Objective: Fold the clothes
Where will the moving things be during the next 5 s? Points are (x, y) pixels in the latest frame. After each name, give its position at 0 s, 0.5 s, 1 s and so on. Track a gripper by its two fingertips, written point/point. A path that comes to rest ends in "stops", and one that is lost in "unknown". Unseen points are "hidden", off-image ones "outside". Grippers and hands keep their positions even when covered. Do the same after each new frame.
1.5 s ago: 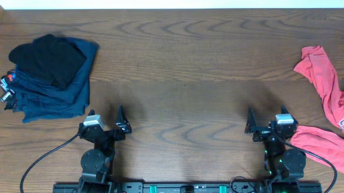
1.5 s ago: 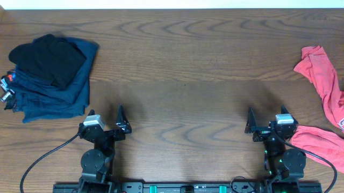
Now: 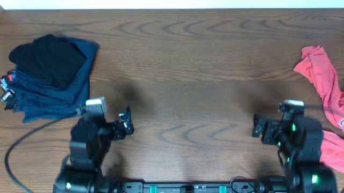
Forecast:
coral pink soccer T-shirt: (329, 107) (329, 107) (329, 107) (326, 108) (312, 107) (273, 102) (266, 100) stops
robot's left gripper: (101, 110)/(129, 107) (108, 114)/(135, 110) (109, 114)/(135, 110) (109, 114)/(135, 110) (109, 113)/(135, 110) (109, 113)/(135, 109) (109, 107)/(135, 103) stops
robot's right gripper: (255, 115)/(285, 118) (276, 112)/(303, 129) (302, 121)/(317, 138) (307, 133)/(307, 133) (266, 102)/(266, 102) (197, 82)/(205, 78) (259, 98)/(272, 100) (262, 118)/(272, 126) (262, 117)/(268, 124) (280, 120)/(284, 129) (277, 121)/(277, 122)

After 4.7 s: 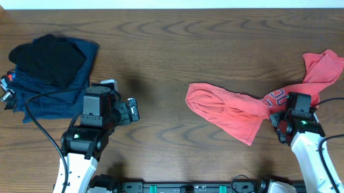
coral pink soccer T-shirt: (266, 100) (264, 99) (258, 96) (251, 90) (243, 86) (241, 85) (241, 85) (241, 85) (239, 84) (213, 85) (195, 87)
robot's left gripper: (110, 106)/(136, 103) (110, 106)/(136, 103) (110, 106)/(136, 103) (110, 106)/(136, 102) (110, 102)/(136, 99) (123, 104)/(147, 101) (176, 116)/(198, 114) (212, 122)/(229, 120) (212, 116)/(212, 115) (158, 110)/(158, 110) (133, 107)/(134, 107)
robot's right gripper: (278, 120)/(282, 128) (277, 120)/(277, 120) (282, 93)/(282, 93) (264, 55)/(264, 55) (252, 11)/(259, 12) (252, 60)/(279, 65) (269, 84)/(297, 95) (269, 86)/(296, 97) (269, 87)/(296, 98) (276, 97)/(304, 110) (269, 95)/(293, 105)

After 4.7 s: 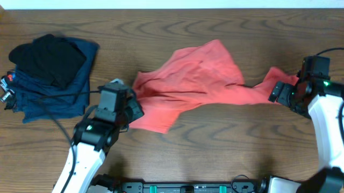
coral pink soccer T-shirt: (196, 86) (195, 87) (195, 87) (195, 87) (195, 87) (195, 87) (195, 87) (195, 87) (210, 93) (201, 97) (199, 95)
robot's right gripper: (273, 96)/(300, 109) (269, 100)/(284, 106) (273, 107)/(273, 107) (274, 96)/(286, 100) (269, 118)/(269, 118) (275, 68)/(284, 71) (248, 96)/(265, 97) (254, 108)/(254, 108) (275, 75)/(275, 75) (257, 88)/(257, 88) (281, 82)/(291, 85)

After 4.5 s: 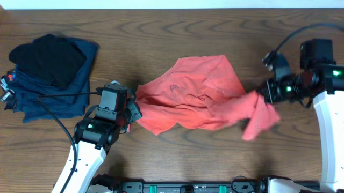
coral pink soccer T-shirt: (201, 97) (199, 95) (196, 92) (193, 90) (201, 92) (208, 94) (215, 95) (225, 93) (236, 91) (245, 95) (237, 100)
robot's left gripper: (132, 107)/(133, 107) (132, 107)/(132, 107) (132, 107)/(132, 107) (132, 107)/(132, 107) (132, 107)/(132, 107) (124, 98)/(124, 98) (124, 97)/(124, 97) (119, 100)/(120, 100) (110, 95)/(110, 95) (104, 92)/(104, 92) (106, 91)/(106, 91)
robot's right gripper: (257, 88)/(257, 88) (281, 82)/(291, 85) (241, 78)/(252, 78) (223, 87)/(228, 86) (247, 86)/(247, 86) outside (338, 85)/(338, 85) outside outside outside outside

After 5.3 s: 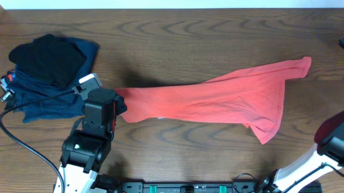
robot's left gripper: (107, 91)/(108, 91) (105, 94)/(108, 93) (103, 108)/(120, 101) (94, 112)/(109, 101) (97, 112)/(113, 101) (98, 112)/(113, 101) (99, 116)/(114, 105) stops
robot's right gripper: outside (309, 87)/(318, 94) (275, 121)/(287, 130) (256, 140)/(266, 151) (261, 134)/(267, 143) (264, 143)/(264, 143) (280, 134)/(280, 134) (263, 131)/(274, 145) (257, 131)/(268, 142) (260, 138)/(260, 138) (293, 126)/(293, 126)

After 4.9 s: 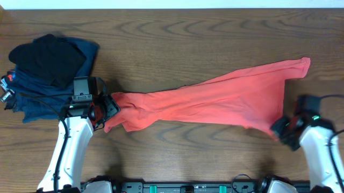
coral pink soccer T-shirt: (221, 101) (226, 103) (230, 105) (230, 106) (222, 90) (213, 74) (215, 79) (221, 90) (222, 88) (224, 80) (226, 61)
robot's left gripper: (99, 116)/(114, 106) (99, 118)/(114, 108) (104, 123)/(122, 112) (121, 118)/(132, 111) (129, 74)/(129, 74) (91, 27)/(91, 27) (95, 21)/(96, 21) (129, 21)/(129, 21) (117, 48)/(118, 48) (97, 56)/(97, 56) (116, 16)/(117, 16)
robot's right gripper: (280, 135)/(280, 135) (305, 130)/(305, 130) (304, 133)/(304, 133) (304, 134)/(304, 134) (309, 117)/(309, 117) outside outside outside outside outside outside

